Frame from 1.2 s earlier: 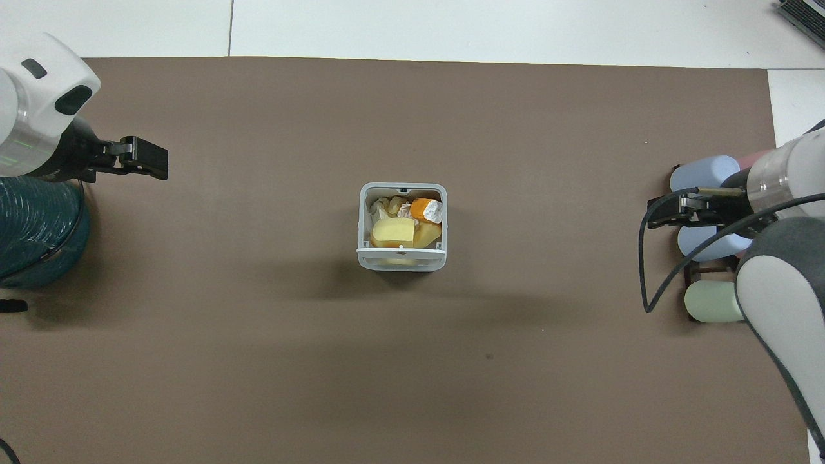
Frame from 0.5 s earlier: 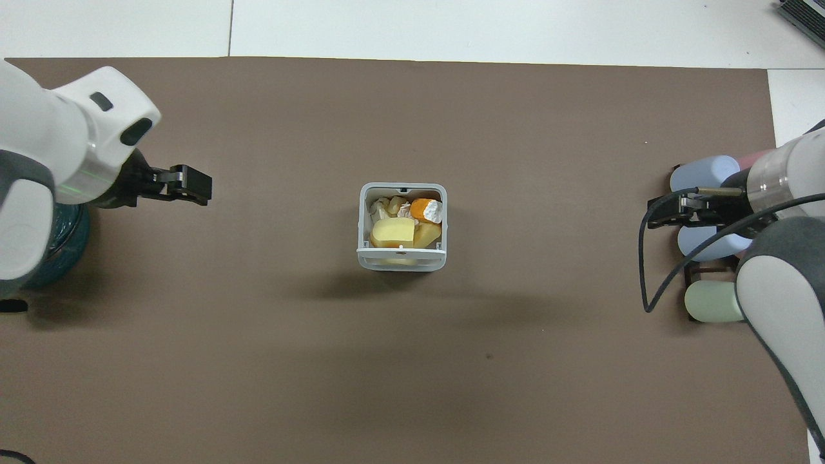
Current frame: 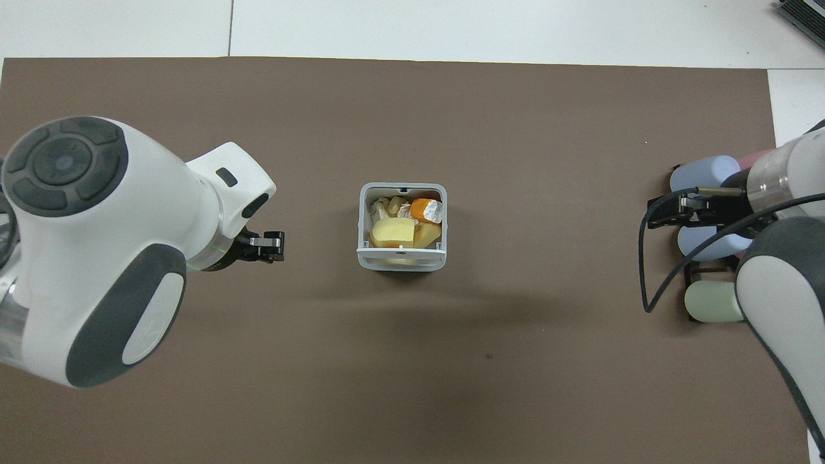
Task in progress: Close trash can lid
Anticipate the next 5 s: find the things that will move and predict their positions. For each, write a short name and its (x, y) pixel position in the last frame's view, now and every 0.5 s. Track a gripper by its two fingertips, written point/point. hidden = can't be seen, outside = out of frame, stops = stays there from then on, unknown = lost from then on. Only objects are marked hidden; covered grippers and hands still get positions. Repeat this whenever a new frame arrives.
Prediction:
white trash can lid: (402, 256) (402, 256) (402, 256) (402, 254) (402, 242) (402, 228) stops
left gripper: (282, 256)/(284, 240) (305, 278)/(308, 263) (337, 293)/(338, 281) (391, 282)/(389, 272) (415, 241)/(412, 232) (409, 205)/(404, 196) (411, 194)/(406, 185) (416, 191)/(411, 182) (412, 187)/(408, 178) (328, 157)/(329, 145) (178, 174)/(177, 154)

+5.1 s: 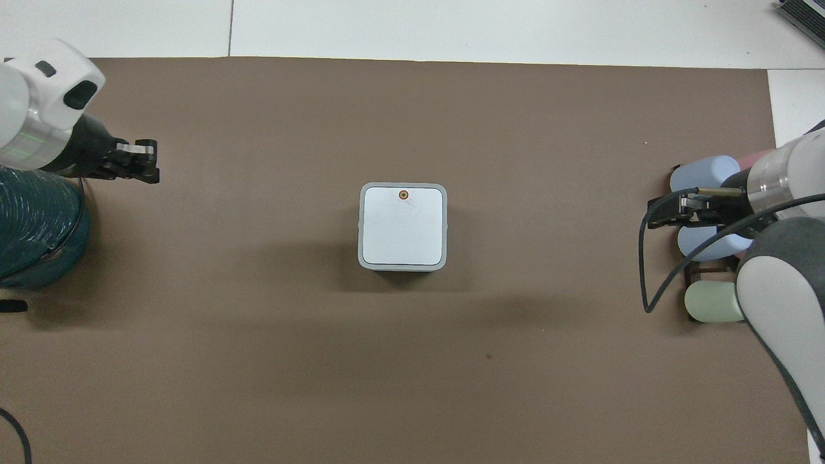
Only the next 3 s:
left gripper: (159, 177)/(157, 155) (128, 188)/(126, 170) (131, 184)/(129, 165) (134, 184)/(133, 165) stops

